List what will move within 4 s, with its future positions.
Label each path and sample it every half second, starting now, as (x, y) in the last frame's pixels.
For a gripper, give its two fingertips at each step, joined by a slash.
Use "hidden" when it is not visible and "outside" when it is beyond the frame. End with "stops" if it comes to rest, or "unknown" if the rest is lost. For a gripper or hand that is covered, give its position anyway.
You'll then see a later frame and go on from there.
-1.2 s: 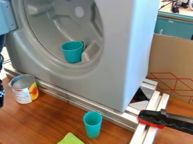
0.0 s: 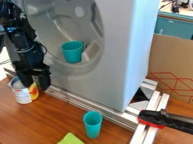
tin can with peach label: (25, 90) (25, 90) (25, 90) (21, 92) (14, 100) (2, 113) stops
black robot gripper: (28, 87)/(44, 90) (19, 82)/(37, 86) (12, 88)/(30, 92) (11, 90)/(28, 95) (7, 99)/(18, 105) (0, 113)/(2, 120) (0, 115)/(6, 124) (3, 130)/(20, 140) (13, 141)/(35, 143)

